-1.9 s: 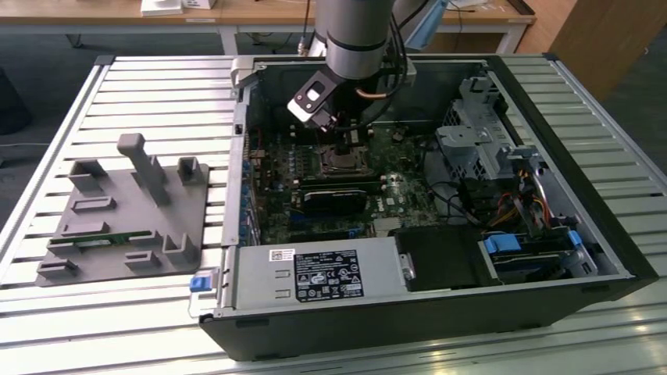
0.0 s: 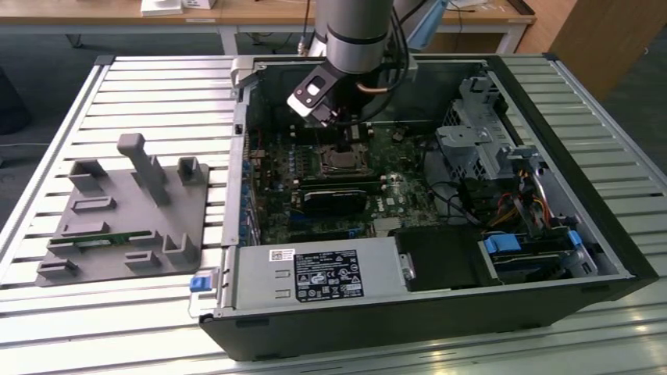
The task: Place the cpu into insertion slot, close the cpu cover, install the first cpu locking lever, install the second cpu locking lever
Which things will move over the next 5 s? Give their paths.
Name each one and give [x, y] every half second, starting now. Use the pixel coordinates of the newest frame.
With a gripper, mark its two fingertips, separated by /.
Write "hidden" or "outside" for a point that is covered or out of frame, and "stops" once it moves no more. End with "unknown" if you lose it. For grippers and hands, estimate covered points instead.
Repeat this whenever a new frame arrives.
gripper: [342, 158]/[342, 158] [343, 156]/[342, 156] [343, 151]/[343, 151] [344, 146]/[344, 145] stops

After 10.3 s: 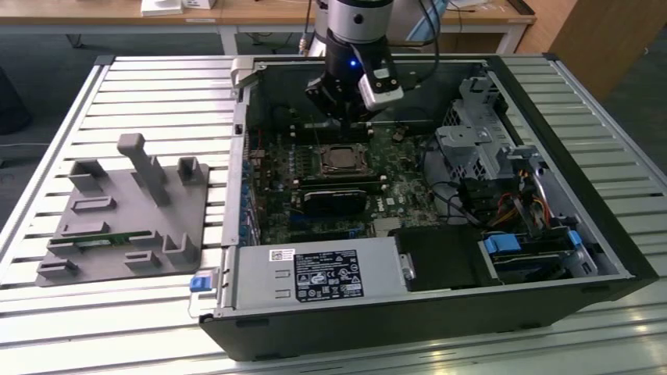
gripper: [344, 144]/[343, 144] [344, 144]/[344, 144] [345, 144]/[344, 144] [341, 144]/[340, 144] [340, 144]/[340, 144] [333, 145]/[333, 145] [322, 145]/[321, 145] [316, 145]/[316, 145] [310, 143]/[310, 143] [305, 139]/[305, 140] [304, 136]/[304, 136]

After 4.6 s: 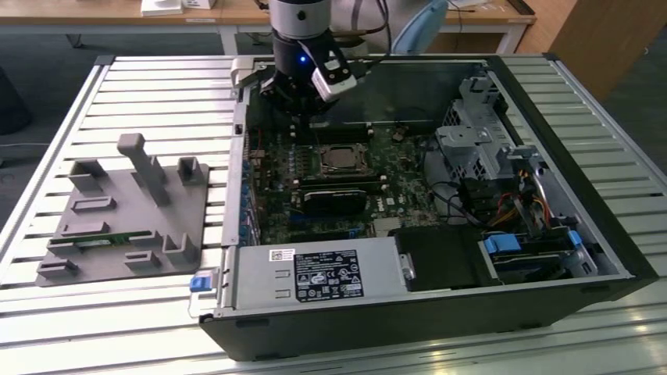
metal CPU locking lever: [317, 134] [318, 134] [319, 134] [321, 134] [322, 133] [329, 134] stops
gripper: [305, 139]/[304, 139] [304, 135]/[304, 135] [304, 133]/[303, 133] [309, 132]/[308, 132] [317, 132]/[317, 132] [324, 132]/[323, 132] [325, 132]/[325, 132] stops

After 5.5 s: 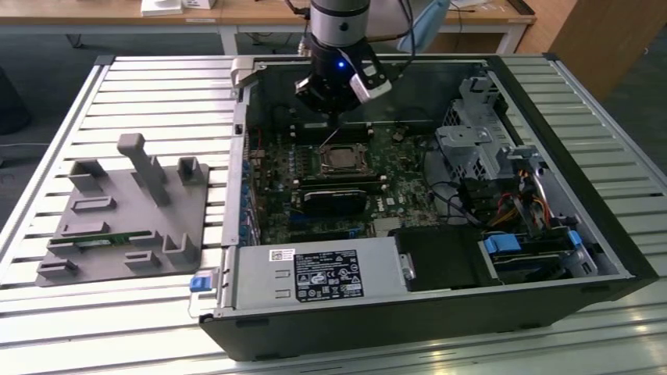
gripper: [332, 133]/[331, 133] [336, 133]/[335, 133] [340, 134]/[340, 135] [342, 137]/[342, 138] [344, 141]/[344, 141] [346, 144]/[346, 144] [347, 146]/[346, 146] stops

